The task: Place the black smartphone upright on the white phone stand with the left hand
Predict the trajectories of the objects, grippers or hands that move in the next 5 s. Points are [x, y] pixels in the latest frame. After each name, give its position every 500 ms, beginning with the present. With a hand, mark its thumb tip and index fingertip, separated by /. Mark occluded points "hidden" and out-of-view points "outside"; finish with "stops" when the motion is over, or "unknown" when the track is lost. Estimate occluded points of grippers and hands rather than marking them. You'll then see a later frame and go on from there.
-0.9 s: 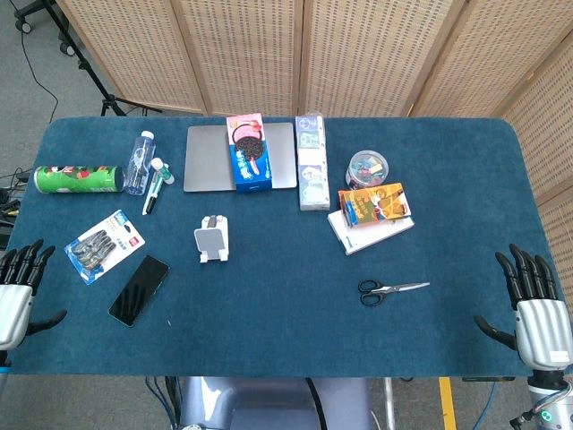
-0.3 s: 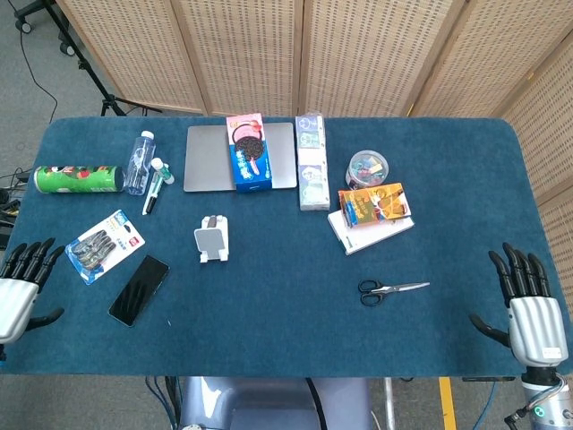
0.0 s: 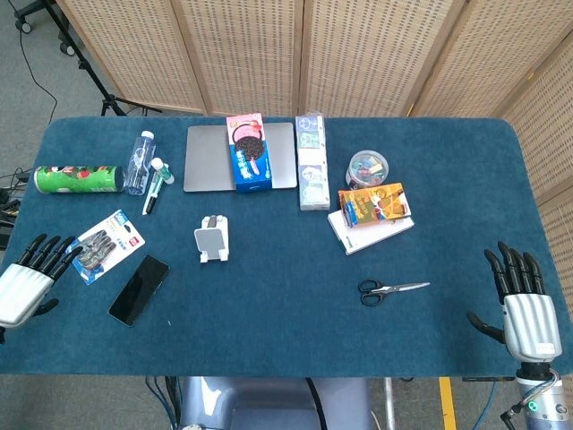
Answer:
black smartphone: [139, 290] [139, 290] [139, 290] [155, 295] [163, 297] [163, 297] [163, 297] [165, 296] [167, 282] [173, 246] [191, 224]
left robot hand: [58, 301]/[82, 248] [96, 298]/[123, 252] [116, 298]/[143, 255] [140, 311]/[165, 279] [149, 313]/[185, 285] [152, 306]/[191, 285] [151, 304]/[186, 293] [153, 303]/[185, 294] [154, 290]/[187, 285] [158, 257]/[196, 258] [171, 238]/[212, 237]
right robot hand: [467, 313]/[485, 250] [469, 312]/[489, 248] [473, 311]/[495, 247] [475, 310]/[499, 246] [476, 309]/[502, 245] [476, 309]/[502, 245] [476, 310]/[501, 245] [475, 310]/[501, 245] stops

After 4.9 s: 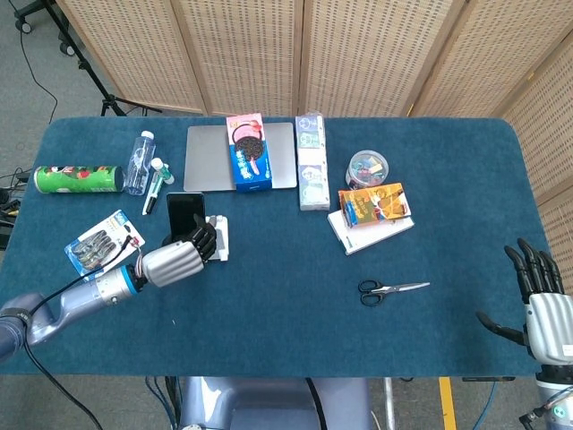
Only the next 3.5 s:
black smartphone: [188, 224] [202, 224] [204, 225] [207, 226] stops
left robot hand: [168, 238]/[209, 237] [183, 236]/[222, 237] [185, 236]/[224, 237] [189, 236]/[228, 236] [192, 238]/[239, 229] [192, 240]/[251, 227] [194, 241]/[257, 229] [195, 246]/[232, 229]
right robot hand: [477, 313]/[505, 246] [478, 312]/[508, 245] [480, 312]/[510, 245] [482, 311]/[513, 244] stops

